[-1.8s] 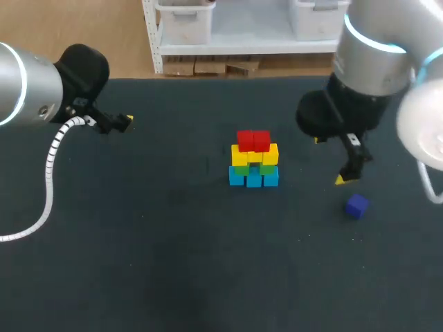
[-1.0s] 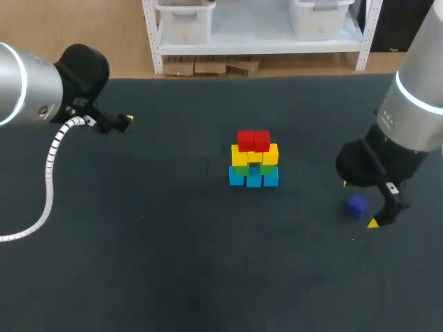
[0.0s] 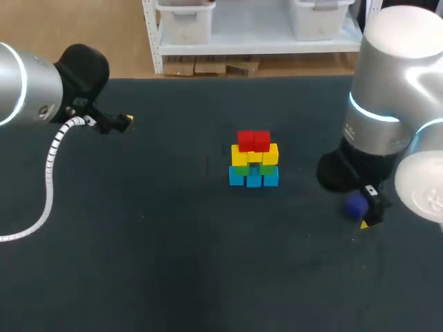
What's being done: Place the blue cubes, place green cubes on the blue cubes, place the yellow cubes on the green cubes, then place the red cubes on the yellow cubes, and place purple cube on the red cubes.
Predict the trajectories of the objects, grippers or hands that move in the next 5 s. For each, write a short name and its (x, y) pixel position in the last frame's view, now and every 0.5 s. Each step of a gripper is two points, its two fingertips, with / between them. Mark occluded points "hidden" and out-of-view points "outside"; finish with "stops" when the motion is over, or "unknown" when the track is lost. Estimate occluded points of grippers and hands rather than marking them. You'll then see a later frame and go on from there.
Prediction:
purple cube: (357, 206) (357, 206) (356, 205) (356, 197) (347, 166) (318, 133) (329, 153) (325, 167) (328, 176) (331, 183) (332, 186)
robot's right gripper: (364, 224)/(341, 191) (369, 224)/(347, 191) (362, 216)/(350, 195) (361, 206)/(354, 191) (350, 175)/(347, 160) (321, 142)/(320, 126) (337, 169)/(337, 155) (329, 177)/(329, 164) (330, 184)/(330, 171) (333, 192)/(333, 178) (337, 192)/(332, 161)

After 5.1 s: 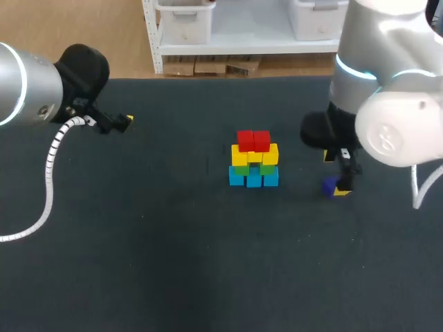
purple cube: (332, 187) (332, 187) (332, 187) (332, 187) (334, 184) (340, 176) (332, 142) (306, 117) (282, 113) (265, 118) (258, 123)
robot's right gripper: (339, 193)/(330, 161) (346, 199)/(328, 167) (343, 204)/(322, 176) (341, 200)/(321, 172) (334, 191)/(327, 181) (342, 184)/(337, 175) (331, 145)/(328, 134) (308, 118)/(305, 107) (280, 118)/(276, 107) (264, 123)/(261, 113) (258, 128)/(257, 119)

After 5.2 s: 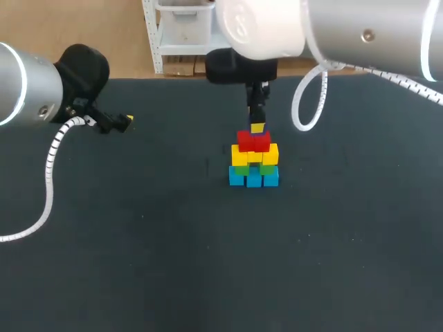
robot's right gripper: (257, 131)/(256, 121) (253, 134)/(251, 125) (254, 136)/(252, 127) (254, 137)/(252, 128) (253, 137)/(251, 128) (253, 138)/(251, 128) (254, 144)/(249, 119) (254, 138)/(251, 122) (254, 135)/(253, 125) (255, 135)/(254, 125) (255, 140)/(250, 113)

